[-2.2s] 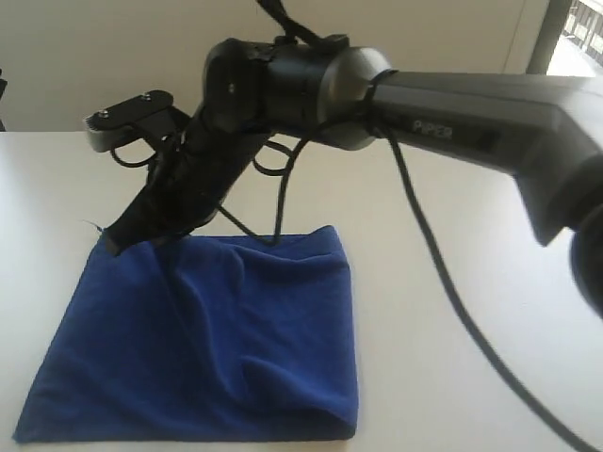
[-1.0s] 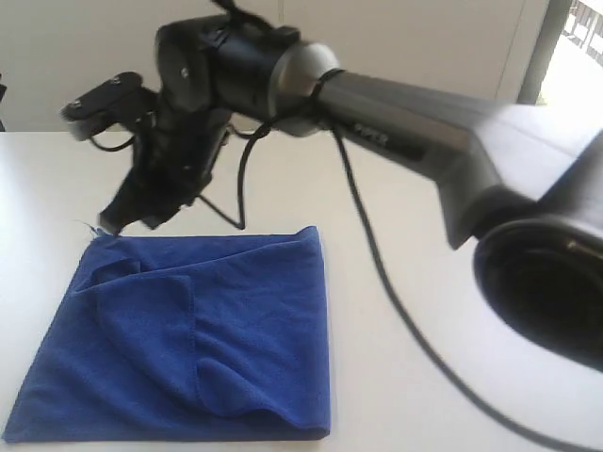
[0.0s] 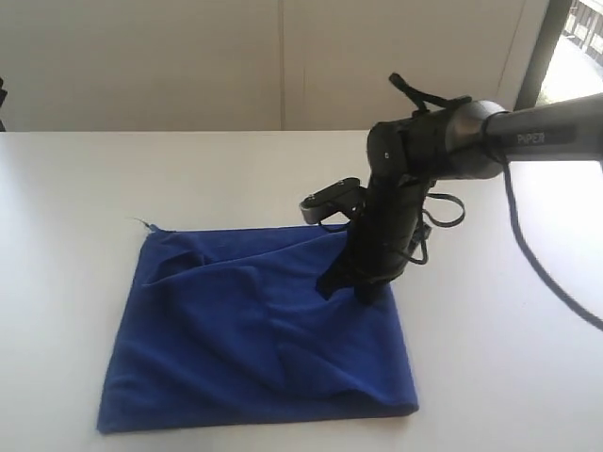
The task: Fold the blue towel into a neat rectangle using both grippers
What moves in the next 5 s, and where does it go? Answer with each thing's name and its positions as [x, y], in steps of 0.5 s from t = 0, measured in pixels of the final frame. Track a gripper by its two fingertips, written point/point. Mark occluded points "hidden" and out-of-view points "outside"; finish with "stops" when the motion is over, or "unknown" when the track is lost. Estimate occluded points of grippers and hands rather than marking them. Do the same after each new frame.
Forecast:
blue towel: [263, 330] [296, 324] [323, 319] stops
robot's left gripper: outside [40, 118]/[43, 119] [98, 116]/[101, 118] [123, 155]/[126, 157] [199, 218]/[201, 220] [228, 206]/[229, 207] [230, 200]/[244, 211] [239, 222]/[254, 234] [246, 241]/[261, 252] [251, 243]/[262, 251] [255, 246]/[257, 247]
robot's right gripper: [369, 309]/[369, 309] [424, 296]/[424, 296] [442, 147]/[442, 147] [466, 175]/[466, 175] [420, 217]/[421, 216] [365, 287]/[379, 276] [323, 297]/[348, 272] [299, 287]/[323, 263] [310, 262]/[328, 246] [305, 286]/[324, 269] [303, 285]/[308, 280]

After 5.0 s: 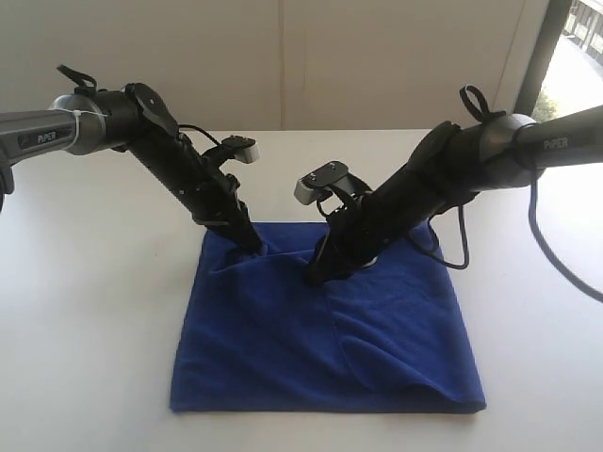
blue towel: [323, 319] [323, 318] [319, 317] [311, 316] [308, 313] [304, 312] [301, 313] stops
robot's left gripper: [255, 246]/[257, 247] [256, 222]/[258, 224] [256, 180]/[259, 181] [223, 190]/[226, 191] [251, 172]/[254, 173] [233, 153]/[236, 154] [212, 160]/[215, 162] [202, 183]/[205, 185] [199, 212]/[201, 214] [182, 202]/[200, 218] [182, 203]/[200, 219]
robot's right gripper: [303, 285]/[308, 280] [293, 277]/[294, 276] [238, 320]/[238, 319] [201, 335]/[201, 334] [251, 294]/[251, 292] [238, 252]/[239, 251] [215, 278]/[216, 276] [176, 345]/[177, 343] [173, 357]/[174, 356] [170, 365]/[170, 363] [170, 356]/[170, 354]

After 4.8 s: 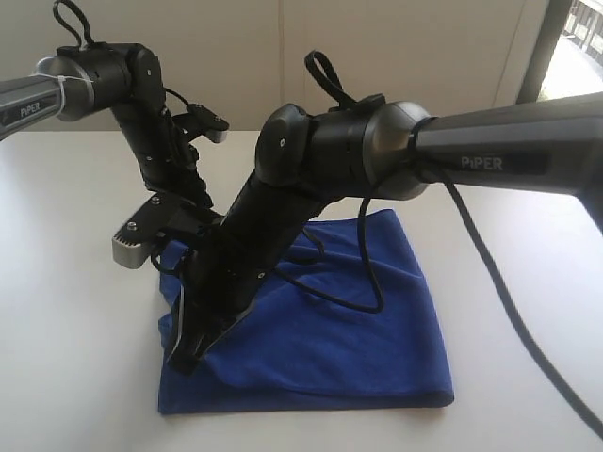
robot's left gripper: [182, 202]/[200, 218] [181, 203]/[199, 220] [169, 205]/[187, 221] [160, 189]/[178, 206] [222, 205]/[223, 206] [239, 249]/[241, 250] [233, 256]/[234, 257] [234, 259]/[235, 260] [233, 259]/[234, 260] [235, 225]/[236, 226] [169, 184]/[171, 185]
robot's right gripper: [170, 357]/[170, 355] [173, 379]/[173, 378] [137, 415]/[161, 372] [207, 306]/[212, 297] [330, 343]/[330, 342] [437, 415]/[442, 380] [437, 392]/[438, 377] [465, 400]/[465, 397] [469, 406]/[470, 401] [403, 339]/[417, 294] [372, 249]/[386, 235]

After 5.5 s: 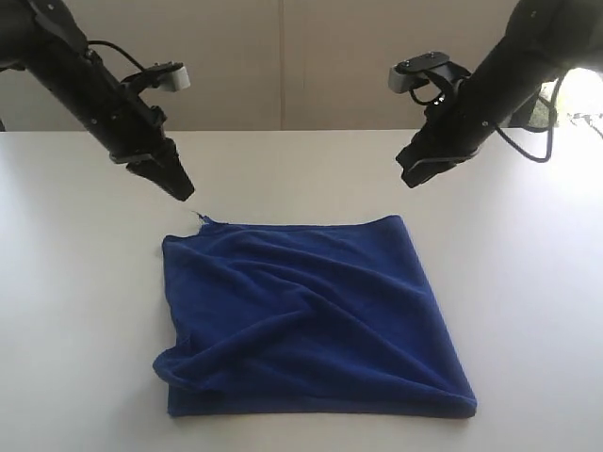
blue towel: [307, 321] [307, 321] [307, 321] [307, 321] [307, 320] [307, 320] [307, 321] [307, 321] [307, 321] [307, 321] [271, 309]
robot's left gripper: [187, 196]/[188, 197] [165, 246]/[168, 247] [153, 240]/[180, 239] [173, 240]/[180, 239] [207, 185]/[209, 185] [204, 199]/[206, 199] [207, 209]/[209, 209] [184, 188]/[210, 191] [203, 247]/[205, 247] [230, 360]/[232, 362] [158, 342]/[160, 344]
robot's right gripper: [403, 182]/[410, 178] [359, 180]/[370, 178] [347, 152]/[358, 148] [347, 152]/[358, 148] [372, 124]/[383, 119] [356, 212]/[366, 206] [367, 209]/[378, 201] [375, 227]/[385, 219] [406, 280]/[406, 280] [406, 271]/[406, 271] [405, 265]/[405, 265]

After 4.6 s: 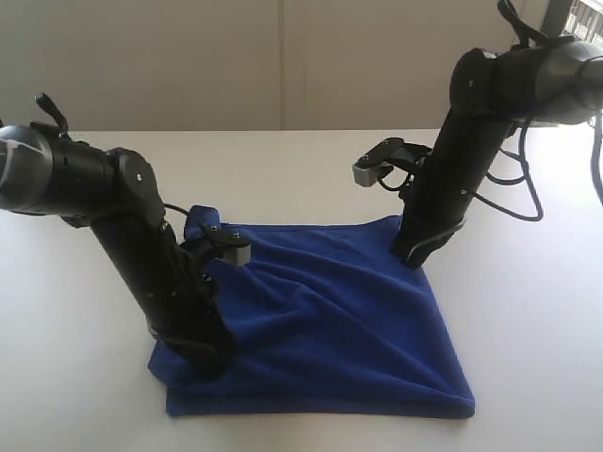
blue towel: [307, 321] [262, 306] [218, 291] [215, 290] [242, 299] [271, 311] [301, 334] [301, 334] [299, 333] [289, 324] [281, 318]
robot's left gripper: [219, 372]/[221, 374] [138, 324]/[141, 326] [92, 262]/[94, 264] [80, 191]/[82, 193] [68, 230]/[71, 231] [70, 226]/[73, 228] [93, 231]/[96, 232] [209, 266]/[211, 267] [212, 277]/[214, 278] [210, 258]/[212, 259] [171, 147]/[173, 148]
robot's right gripper: [405, 266]/[406, 266] [405, 265]/[405, 265] [372, 261]/[372, 261] [286, 229]/[286, 229] [318, 274]/[318, 274] [378, 322]/[378, 322] [409, 374]/[409, 374] [397, 286]/[397, 286] [435, 256]/[435, 255] [446, 198]/[446, 198] [404, 160]/[415, 158]

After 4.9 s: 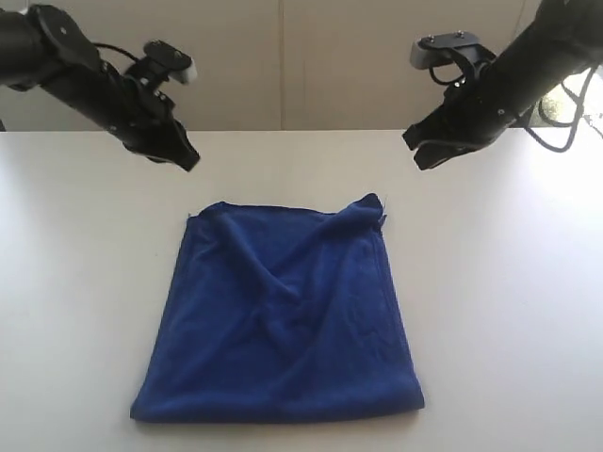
blue towel: [281, 318] [281, 318] [281, 318] [281, 318] [281, 318] [281, 318] [281, 317] [281, 316] [281, 308] [282, 301] [284, 303]
robot's left gripper: [190, 158]/[192, 160] [184, 181]/[186, 181] [212, 186]/[224, 198] [211, 192]/[224, 204] [215, 202]/[223, 209] [218, 205]/[220, 207] [218, 194]/[219, 196] [216, 189]/[218, 191] [207, 176]/[209, 178] [194, 179]/[195, 181] [196, 194]/[198, 196]
robot's right gripper: [417, 164]/[421, 163] [389, 185]/[400, 183] [380, 172]/[400, 170] [372, 179]/[392, 178] [365, 175]/[390, 175] [361, 193]/[385, 193] [359, 196]/[381, 192] [360, 196]/[360, 196] [374, 160]/[374, 160] [376, 170]/[376, 170] [375, 179]/[375, 179]

